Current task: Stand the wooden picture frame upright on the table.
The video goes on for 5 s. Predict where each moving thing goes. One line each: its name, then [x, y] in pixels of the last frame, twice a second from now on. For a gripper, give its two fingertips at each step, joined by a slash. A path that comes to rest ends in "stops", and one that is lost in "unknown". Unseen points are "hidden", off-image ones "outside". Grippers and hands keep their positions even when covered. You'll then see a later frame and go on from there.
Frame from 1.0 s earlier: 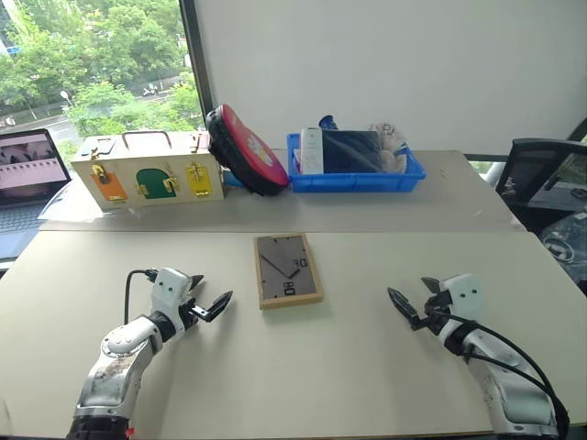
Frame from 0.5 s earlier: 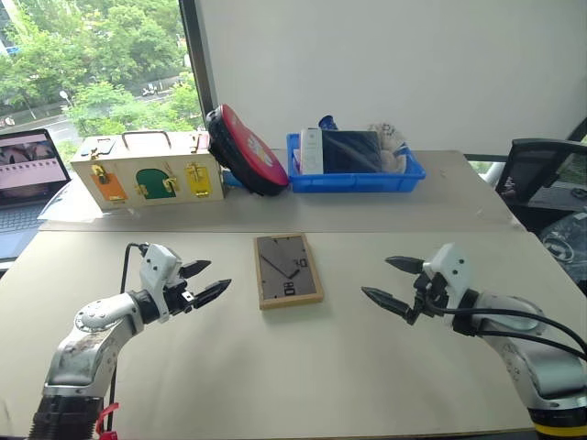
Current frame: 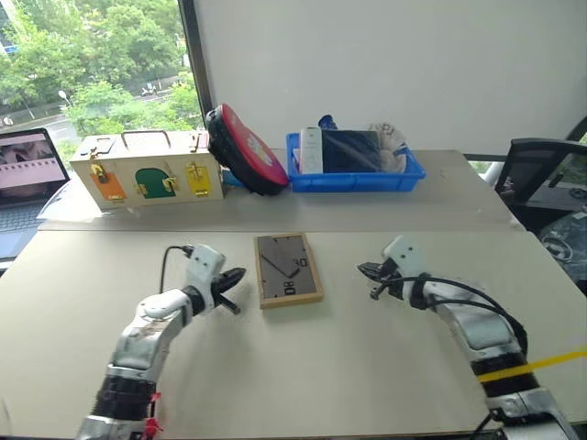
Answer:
wooden picture frame: [287, 270] [290, 277] [291, 308] [288, 308] [283, 304] [285, 303] [286, 302] [288, 302] [291, 301] [294, 298] [298, 298]
left gripper: [243, 269]/[246, 270] [256, 276]/[258, 279] [252, 310]/[255, 313] [252, 307]/[255, 310] [251, 298]/[254, 301] [253, 299]/[257, 300] [256, 300]/[260, 300] [270, 310]/[275, 308] [277, 317]/[282, 315] [276, 315]/[281, 311] [280, 314]/[285, 310]
right gripper: [360, 265]/[357, 268] [321, 263]/[318, 266] [322, 300]/[320, 303] [322, 316]/[320, 319] [318, 318]/[316, 321] [326, 316]/[325, 319] [334, 313]/[335, 316] [326, 306]/[327, 309] [326, 296]/[327, 300] [347, 270]/[345, 273] [319, 266]/[314, 285]

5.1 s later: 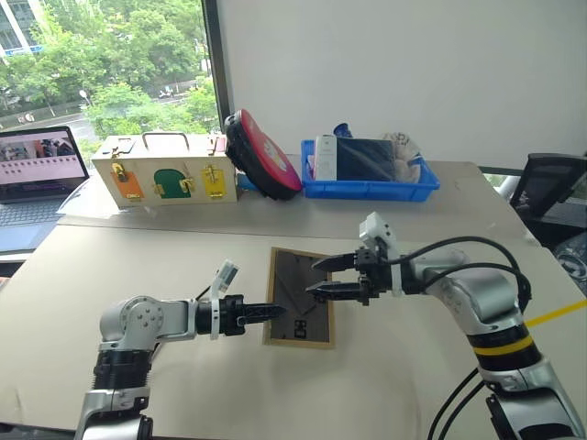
wooden picture frame: [299, 298] [299, 295] [299, 290] [299, 286] [304, 279] [306, 264] [303, 263] [316, 209] [314, 207] [309, 224] [300, 238]
left gripper: [281, 313]/[286, 310] [280, 310]/[286, 306] [279, 305]/[285, 302] [279, 301]/[284, 297] [282, 293]/[287, 289] [285, 282]/[291, 274] [283, 280]/[288, 273] [247, 290]/[250, 287] [226, 282]/[237, 285] [218, 282]/[234, 289] [214, 280]/[233, 288]
right gripper: [311, 266]/[305, 290] [324, 259]/[315, 286] [338, 254]/[327, 282] [351, 248]/[339, 279] [349, 244]/[343, 280] [332, 246]/[338, 271] [325, 250]/[330, 262] [338, 202]/[343, 223] [336, 204]/[335, 221] [331, 225]/[328, 234] [320, 238]/[316, 244]

